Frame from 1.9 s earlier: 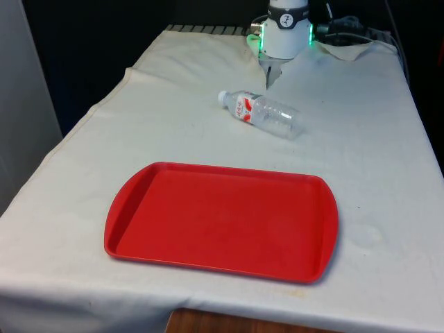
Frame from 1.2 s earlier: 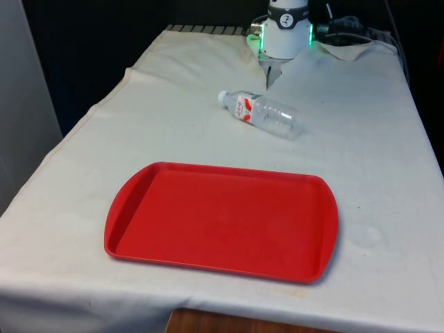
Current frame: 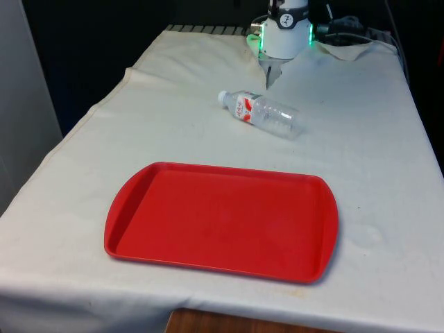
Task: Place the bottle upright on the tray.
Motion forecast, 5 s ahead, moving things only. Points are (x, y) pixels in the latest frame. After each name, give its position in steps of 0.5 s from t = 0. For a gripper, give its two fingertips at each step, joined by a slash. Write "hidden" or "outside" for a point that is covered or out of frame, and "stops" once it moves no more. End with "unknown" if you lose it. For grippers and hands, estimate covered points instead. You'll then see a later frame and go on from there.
black robot gripper: (274, 17)/(237, 6) (273, 31)/(238, 19) (272, 35)/(239, 22) (271, 42)/(241, 29) (270, 50)/(243, 36) (268, 58)/(245, 43) (267, 64)/(247, 48) (265, 70)/(249, 52) (263, 76)/(251, 57) (262, 81)/(253, 62) (261, 88)/(254, 69)

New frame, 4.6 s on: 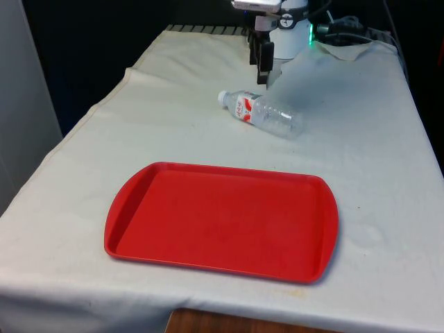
black robot gripper: (262, 83)/(253, 63) (261, 89)/(254, 70) (260, 95)/(256, 77) (258, 98)/(257, 80) (256, 98)/(258, 80) (255, 97)/(259, 79) (253, 94)/(259, 76) (251, 91)/(259, 73) (250, 89)/(259, 71) (248, 88)/(260, 71) (246, 88)/(261, 71)

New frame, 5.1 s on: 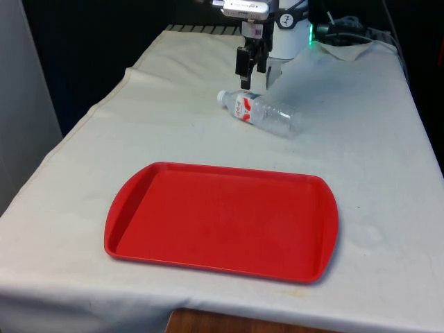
black robot gripper: (246, 88)/(261, 71) (245, 89)/(261, 72) (244, 90)/(260, 73) (243, 92)/(260, 75) (242, 94)/(259, 77) (241, 96)/(259, 79) (239, 96)/(257, 80) (236, 96)/(254, 82) (234, 96)/(253, 83) stops

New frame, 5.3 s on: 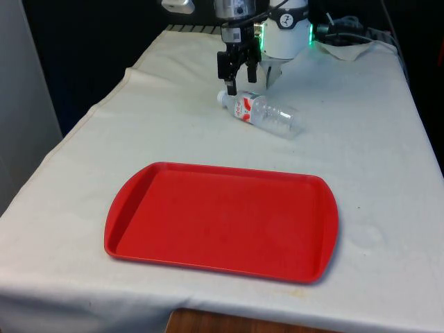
black robot gripper: (232, 94)/(253, 81) (233, 93)/(253, 81) (236, 92)/(257, 80) (241, 92)/(262, 79) (247, 94)/(268, 79) (252, 96)/(271, 80) (253, 100)/(272, 84) (250, 105)/(270, 89) (249, 108)/(268, 92) (243, 112)/(263, 96) (241, 115)/(260, 99)

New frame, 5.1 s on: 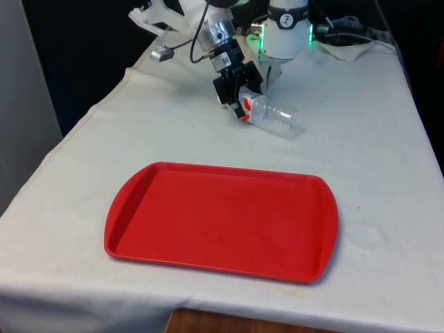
clear plastic bottle: (262, 114) (263, 115) (263, 115) (262, 114) (260, 111) (258, 107) (255, 101) (252, 93) (250, 80) (249, 69) (248, 63)
black robot gripper: (241, 116)/(260, 99) (243, 116)/(260, 100) (246, 116)/(261, 101) (248, 115)/(260, 101) (249, 114)/(259, 99) (248, 110)/(257, 95) (245, 104)/(254, 89) (242, 97)/(252, 82) (240, 84)/(251, 68) (238, 74)/(249, 57) (237, 68)/(248, 51)

